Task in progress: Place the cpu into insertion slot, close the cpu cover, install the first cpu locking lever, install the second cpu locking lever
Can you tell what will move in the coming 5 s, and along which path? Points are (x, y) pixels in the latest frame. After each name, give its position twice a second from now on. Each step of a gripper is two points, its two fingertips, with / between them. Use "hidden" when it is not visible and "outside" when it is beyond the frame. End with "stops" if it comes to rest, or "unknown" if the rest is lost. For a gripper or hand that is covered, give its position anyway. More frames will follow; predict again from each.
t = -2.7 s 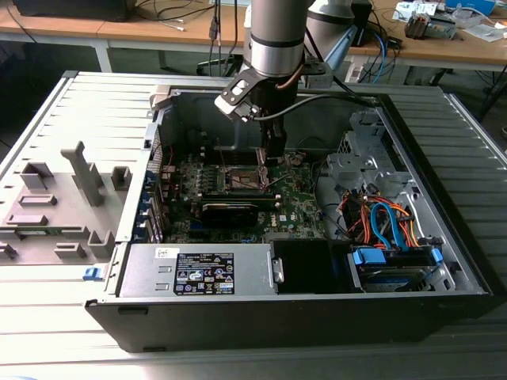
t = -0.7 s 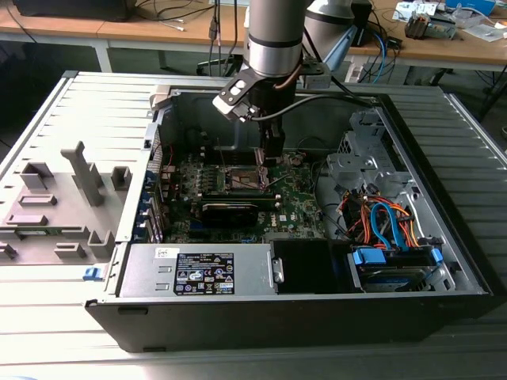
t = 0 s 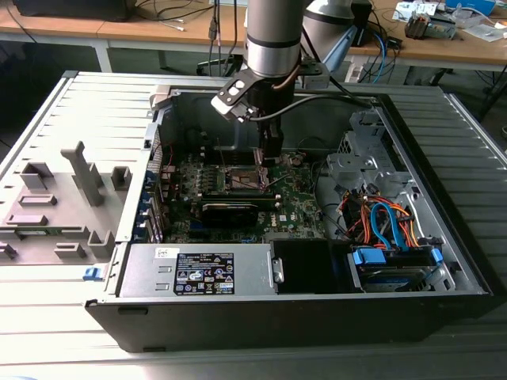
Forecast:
gripper: (268, 166)/(265, 151) (266, 166)/(263, 151) (262, 170)/(259, 154) (262, 169)/(259, 154) (261, 169)/(258, 154) (261, 170)/(258, 155) stops

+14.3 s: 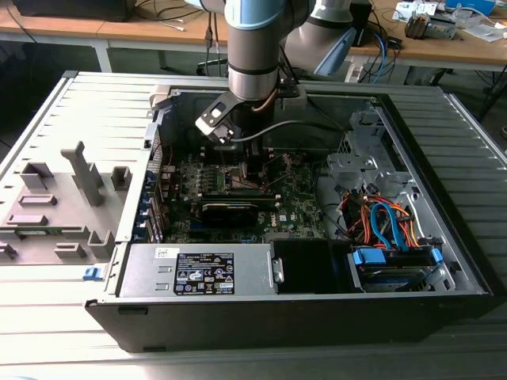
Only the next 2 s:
gripper: (252, 180)/(250, 164) (251, 180)/(249, 165) (250, 181)/(248, 166) (247, 182)/(245, 167) (242, 185)/(241, 170)

